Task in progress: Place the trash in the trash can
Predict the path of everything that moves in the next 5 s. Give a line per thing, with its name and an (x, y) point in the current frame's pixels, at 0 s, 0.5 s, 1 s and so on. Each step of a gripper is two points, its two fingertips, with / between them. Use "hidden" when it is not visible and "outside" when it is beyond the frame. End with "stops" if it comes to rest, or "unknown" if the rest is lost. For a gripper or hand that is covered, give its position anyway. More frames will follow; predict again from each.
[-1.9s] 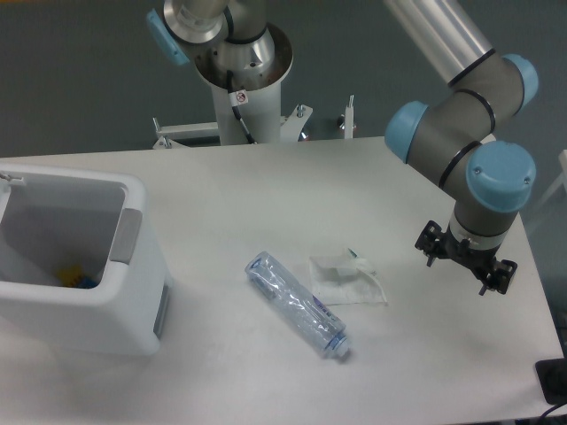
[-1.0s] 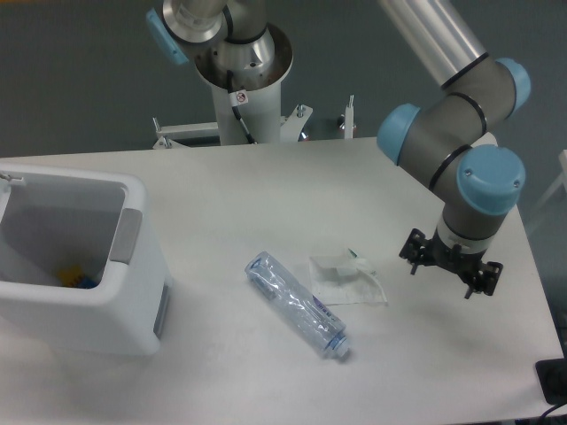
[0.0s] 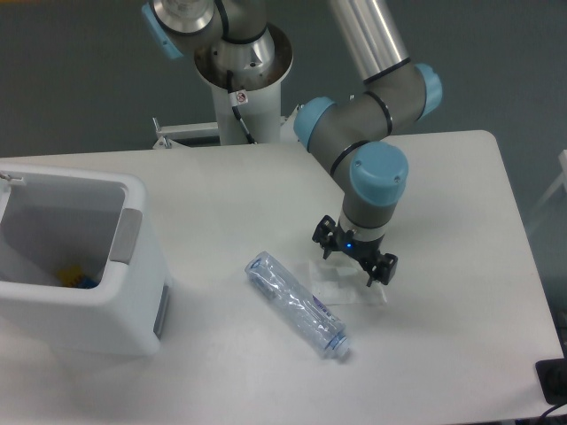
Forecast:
white plastic wrapper: (347, 280) (351, 281) (363, 277) (369, 277) (341, 289) (264, 286) (144, 266) (90, 259) (92, 259) (89, 273) (89, 273)
gripper: (366, 282)/(326, 256) (351, 277)/(326, 258) (347, 262)/(347, 262) (364, 255)/(364, 255) (327, 274)/(327, 274) (241, 272)/(241, 272) (129, 248)/(129, 248) (66, 235)/(33, 203) (76, 235)/(26, 185) (147, 258)/(89, 214) (308, 296)/(247, 274)

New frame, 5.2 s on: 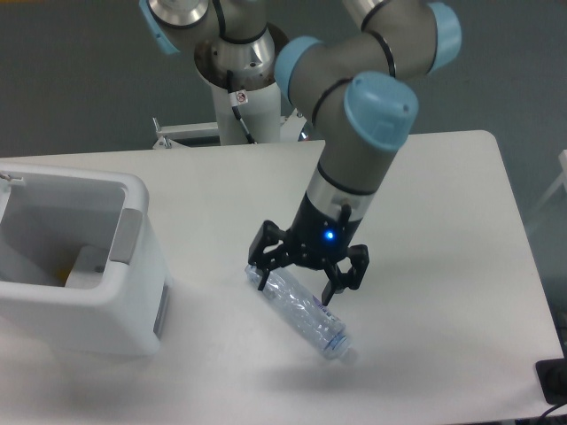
clear plastic bottle: (297, 305) (297, 305) (297, 305) (297, 305) (298, 304) (301, 301) (299, 315) (277, 328) (209, 313) (121, 282) (72, 265)
gripper: (326, 299)/(267, 288) (335, 306)/(283, 306) (353, 313)/(307, 327) (352, 311)/(311, 331) (340, 319)/(308, 334) (330, 324)/(307, 335) (333, 342)/(307, 351) (320, 364)/(285, 365) (259, 344)/(216, 322) (86, 298)/(41, 263) (18, 275)/outside

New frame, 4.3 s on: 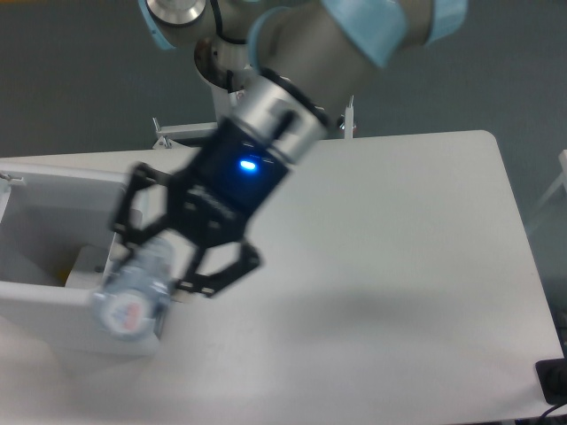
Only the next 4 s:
clear plastic bottle: (137, 288) (88, 271) (39, 253) (39, 259) (52, 272) stops
gripper: (167, 315)/(123, 285) (19, 276)/outside (32, 282)/outside (86, 299)/(26, 238) (280, 332)/(219, 291) (404, 322)/(344, 310) (443, 311)/(385, 299) (455, 296)/(405, 274) (453, 283)/(412, 252)

